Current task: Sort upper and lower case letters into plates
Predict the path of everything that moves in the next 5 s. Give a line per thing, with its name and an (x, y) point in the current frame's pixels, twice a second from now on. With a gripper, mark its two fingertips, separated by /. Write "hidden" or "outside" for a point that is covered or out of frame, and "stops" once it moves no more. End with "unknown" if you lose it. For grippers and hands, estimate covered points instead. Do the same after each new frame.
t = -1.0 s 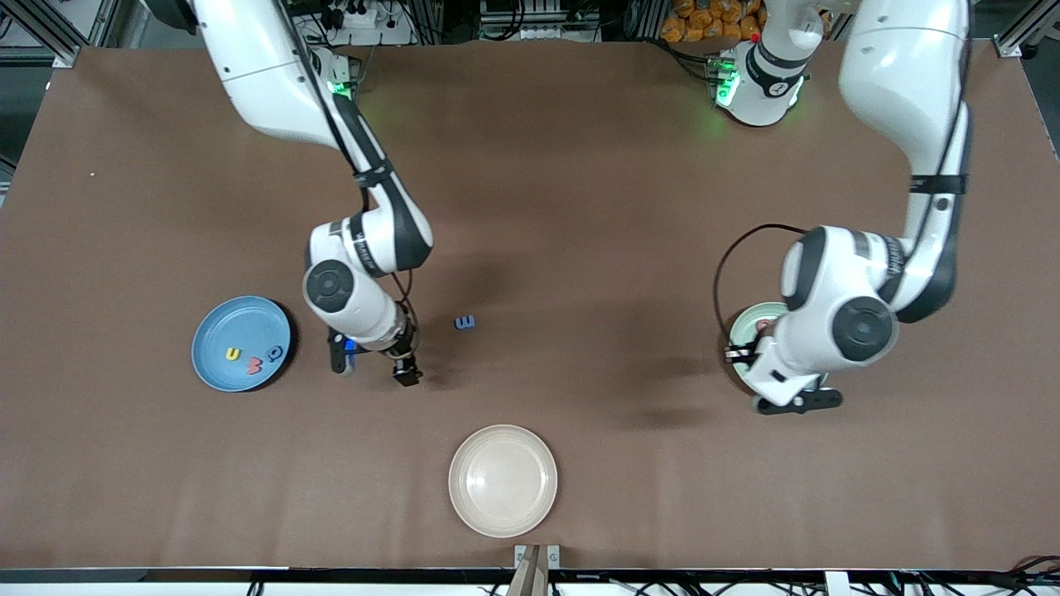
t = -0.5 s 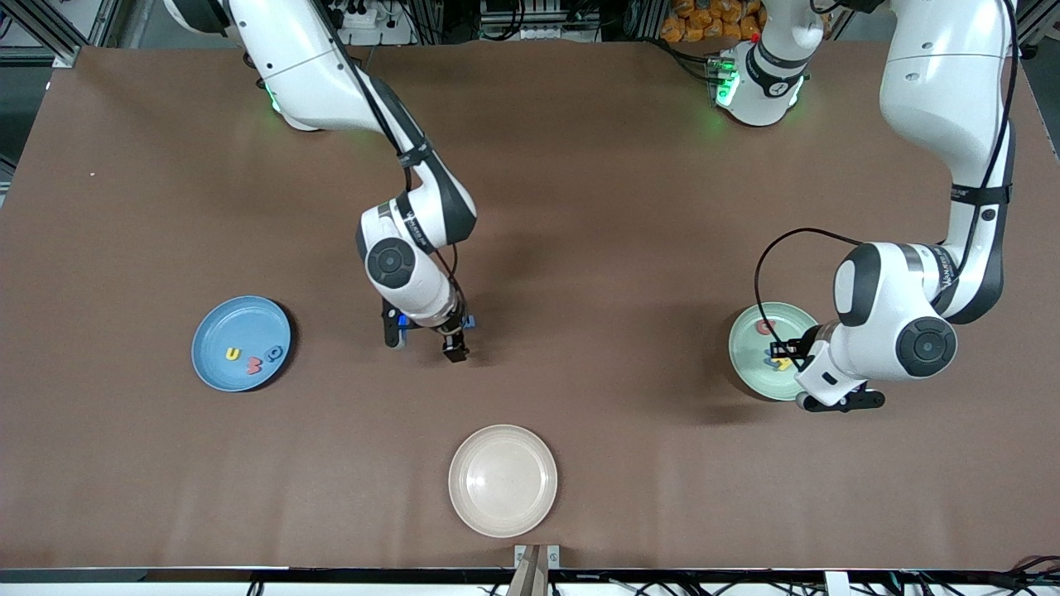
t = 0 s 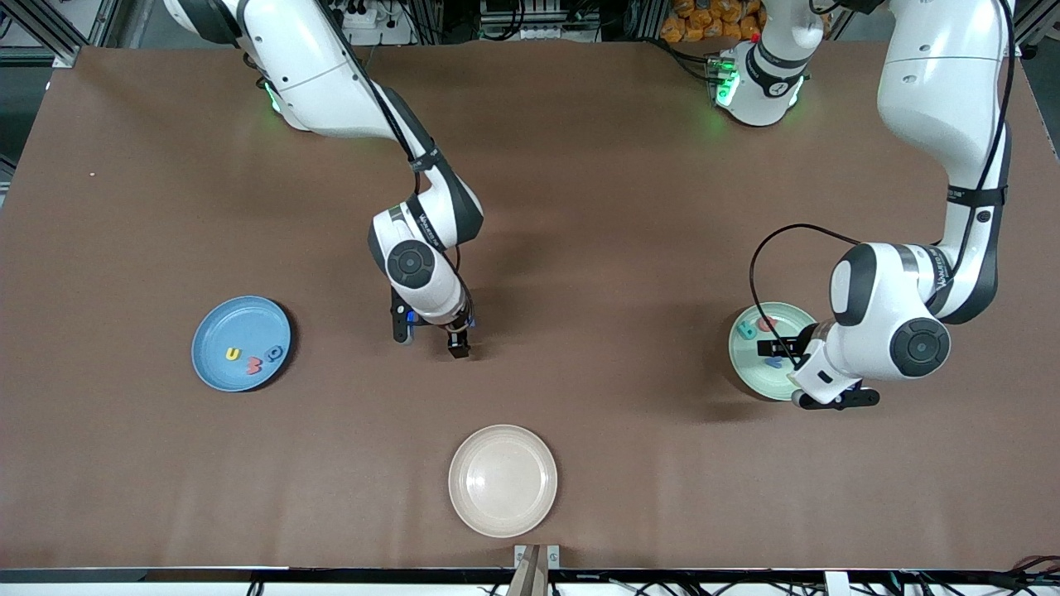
blue lowercase letter m: (465, 321) hidden hidden hidden hidden hidden hidden hidden (243, 341) stops
robot's left gripper: (766, 349)/(806, 345) (783, 354)/(834, 351) (809, 325)/(868, 327) (855, 259)/(924, 262) (863, 210)/(935, 214) (864, 201)/(935, 204) (870, 196)/(942, 198) (877, 207)/(950, 208) (886, 207)/(961, 208) (885, 202)/(960, 204) (890, 200)/(965, 200)
robot's right gripper: (461, 306)/(465, 346) (462, 307)/(466, 346) (463, 306)/(468, 345) (464, 319)/(467, 334) (446, 325)/(448, 340) (361, 333)/(367, 348) (254, 337)/(261, 351) (221, 322)/(240, 352) (190, 304)/(228, 332) (185, 274)/(233, 284) (140, 261)/(198, 257)

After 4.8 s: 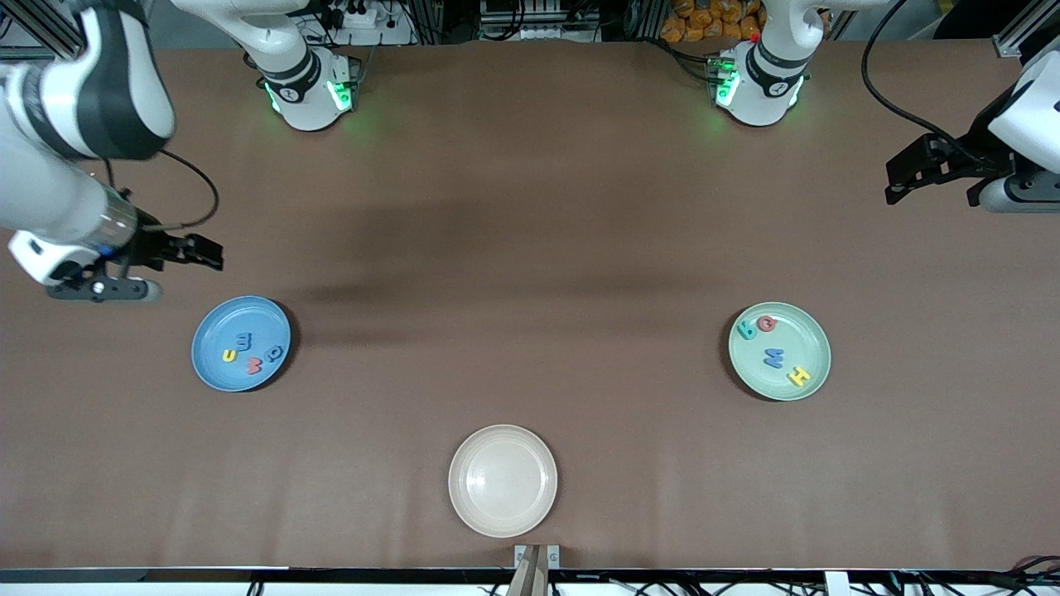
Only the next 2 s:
robot's right gripper: (164, 265)/(218, 265) (91, 244)/(157, 239) (56, 219)/(128, 213) (68, 211)/(139, 204) (70, 206)/(141, 199)

